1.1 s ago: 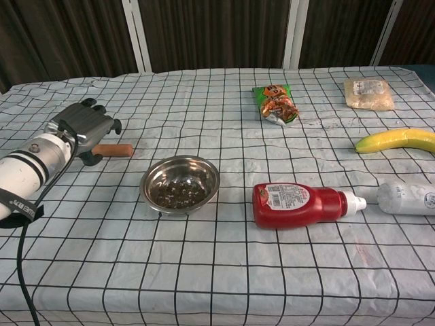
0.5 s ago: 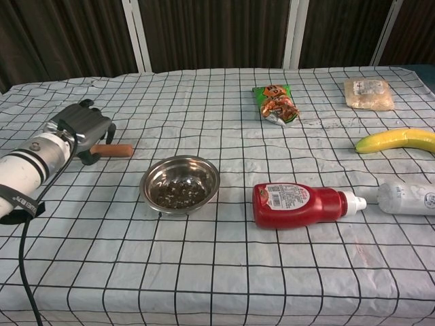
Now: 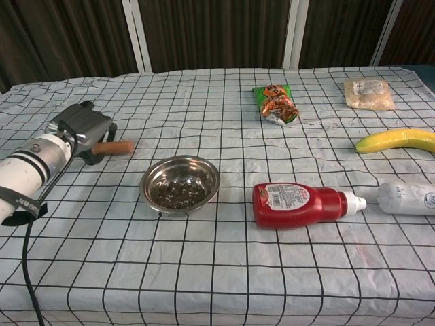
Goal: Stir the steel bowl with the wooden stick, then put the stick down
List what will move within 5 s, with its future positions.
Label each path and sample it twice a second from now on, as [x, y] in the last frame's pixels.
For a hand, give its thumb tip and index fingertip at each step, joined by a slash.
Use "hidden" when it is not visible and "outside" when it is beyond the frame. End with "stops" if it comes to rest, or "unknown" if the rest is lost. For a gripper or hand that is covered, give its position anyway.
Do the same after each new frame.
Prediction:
wooden stick: [84, 149] [80, 122] [65, 76] [64, 92] [55, 101] [46, 96] [43, 108] [40, 111] [31, 118] [25, 126] [22, 128]
five-fingered robot hand: [102, 156]/[109, 141] [97, 120]/[99, 102] [68, 62]/[53, 46] [60, 72]/[41, 58] [50, 83]/[31, 69] [33, 78]/[18, 68] [35, 87]/[21, 76] [31, 94]/[17, 82] [21, 100]/[12, 87] [16, 103]/[18, 88] [14, 103]/[22, 88]

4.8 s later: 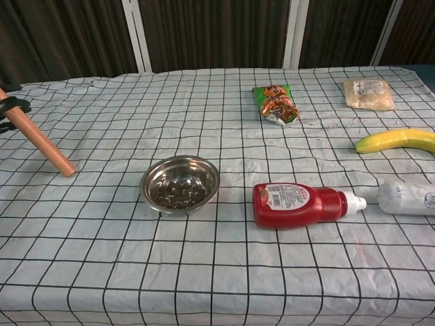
wooden stick: [26, 126] [16, 132] [9, 130] [26, 110] [94, 108] [138, 117] [143, 123] [148, 119] [155, 132] [104, 84] [35, 95]
five-fingered robot hand: [16, 101]/[20, 88] [11, 106]/[24, 88] [7, 105]/[25, 85] [21, 84]/[30, 65] [101, 87]/[106, 70] [151, 101]/[155, 85] [155, 107]/[160, 91] [160, 102]/[165, 86] [169, 116]/[173, 101] [116, 70]/[120, 52] [69, 102]/[67, 86]

